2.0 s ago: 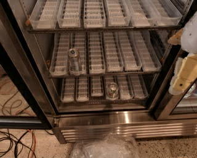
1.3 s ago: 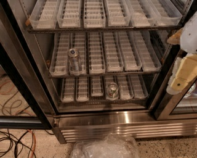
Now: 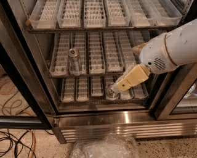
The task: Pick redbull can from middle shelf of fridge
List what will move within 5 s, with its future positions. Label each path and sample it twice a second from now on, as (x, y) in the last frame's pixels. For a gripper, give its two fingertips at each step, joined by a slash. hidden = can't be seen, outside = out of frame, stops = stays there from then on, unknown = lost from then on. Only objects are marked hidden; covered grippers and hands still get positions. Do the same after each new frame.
robot gripper with yellow fingers: (113, 89)/(132, 49) (107, 88)/(128, 49) (92, 85)/(116, 50) (74, 82)/(101, 52) (56, 78)/(86, 53) (56, 74)/(87, 54) (55, 70)/(87, 56) (60, 73)/(91, 66) (68, 77)/(97, 77) (62, 71)/(96, 79) (38, 46)/(84, 62)

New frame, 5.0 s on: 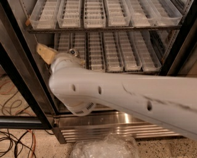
robot gripper with yellow fingers: (38, 46)/(84, 62) (38, 41)/(85, 58) (39, 43)/(87, 57) (41, 47)/(88, 57) (44, 52)/(90, 58) (44, 56)/(91, 59) (42, 59)/(88, 63) (43, 63)/(87, 67) (49, 63)/(91, 69) (53, 63)/(93, 69) (55, 62)/(93, 67)

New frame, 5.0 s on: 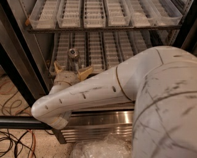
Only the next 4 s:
silver Red Bull can: (75, 61) (75, 61) (75, 61) (76, 61) (78, 60) (80, 59) (83, 56) (87, 54) (91, 52)
robot gripper with yellow fingers: (55, 62)/(93, 67) (58, 61)/(95, 66) (61, 58)/(98, 63) (65, 56)/(100, 60) (68, 55)/(96, 58) (72, 54)/(91, 55) (75, 51)/(92, 52) (77, 49)/(96, 51) (78, 48)/(99, 49)

